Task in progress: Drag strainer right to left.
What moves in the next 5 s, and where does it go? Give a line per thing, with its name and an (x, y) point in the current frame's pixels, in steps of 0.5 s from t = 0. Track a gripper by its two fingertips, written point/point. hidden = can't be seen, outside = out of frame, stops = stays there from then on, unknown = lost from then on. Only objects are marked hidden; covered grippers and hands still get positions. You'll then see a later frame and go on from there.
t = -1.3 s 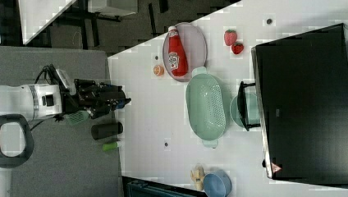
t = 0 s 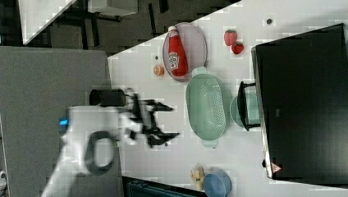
green oval strainer: (206, 107) (206, 107) (205, 109) (203, 112) (191, 113) (179, 116) (167, 119) (158, 122) (151, 123) (147, 125) (143, 127)
black robot gripper: (174, 109)/(180, 134) (189, 108)/(194, 131) (198, 108)/(201, 130) (198, 109)/(200, 130) (183, 108)/(187, 128) (173, 110)/(176, 129) (165, 112)/(167, 131) (156, 113)/(157, 131) (147, 113)/(148, 131) (142, 116)/(144, 134) (137, 120)/(140, 136)

